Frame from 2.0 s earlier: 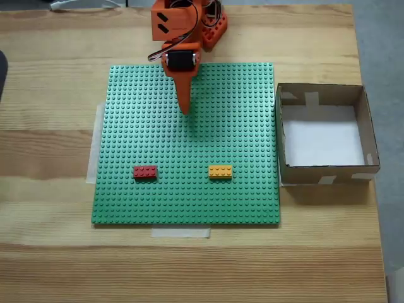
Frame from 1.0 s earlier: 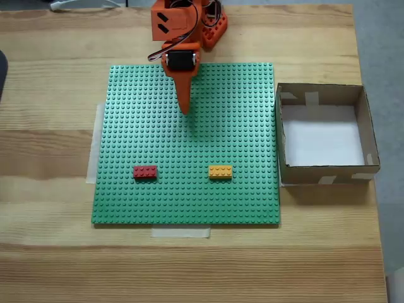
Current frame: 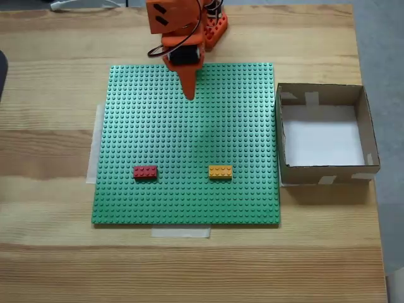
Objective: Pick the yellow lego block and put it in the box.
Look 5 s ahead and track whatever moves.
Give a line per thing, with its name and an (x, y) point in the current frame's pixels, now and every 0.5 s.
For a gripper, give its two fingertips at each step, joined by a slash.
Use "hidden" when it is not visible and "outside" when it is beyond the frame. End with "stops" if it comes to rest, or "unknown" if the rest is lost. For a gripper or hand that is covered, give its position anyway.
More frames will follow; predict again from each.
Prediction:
yellow lego block: (220, 172) (220, 172) (220, 172) (220, 172) (220, 172) (220, 172) (220, 169) hidden (213, 155) (217, 136) (262, 109)
orange robot gripper: (191, 100)/(190, 96) (199, 128)/(197, 115) (209, 156)/(205, 134) (222, 175)/(217, 150) (223, 186)/(218, 160) (222, 190)/(218, 164) (221, 182)/(218, 163) (221, 174)/(218, 160) (220, 167)/(217, 152) (225, 145)/(221, 131) (272, 117)/(264, 104)

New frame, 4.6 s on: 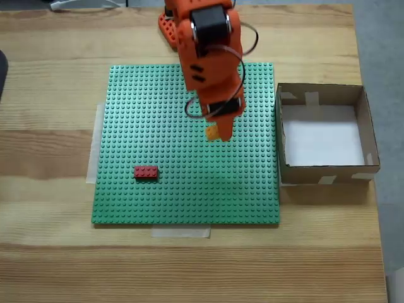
yellow lego block: (218, 131) (273, 104) (322, 85) (333, 104) (337, 129) (332, 139) (330, 141) (328, 144) stops
orange robot gripper: (226, 140)/(222, 126) (283, 111)/(275, 99) (334, 89)/(320, 80) (345, 109)/(330, 98) (347, 134)/(335, 124) (343, 144)/(331, 134) (342, 146)/(326, 136) (341, 149)/(322, 139) (349, 145)/(330, 138) (328, 135)/(318, 134) (259, 130)/(256, 128)

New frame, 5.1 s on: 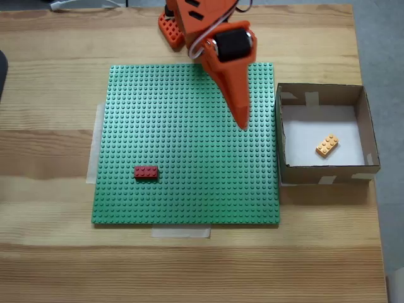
orange robot gripper: (244, 129)/(242, 127) (197, 114)/(197, 111) (186, 112)/(186, 109) (183, 115)/(183, 113) (180, 116)/(180, 113) (182, 120)/(182, 117) (184, 121)/(184, 118) (185, 119)/(185, 117) stops

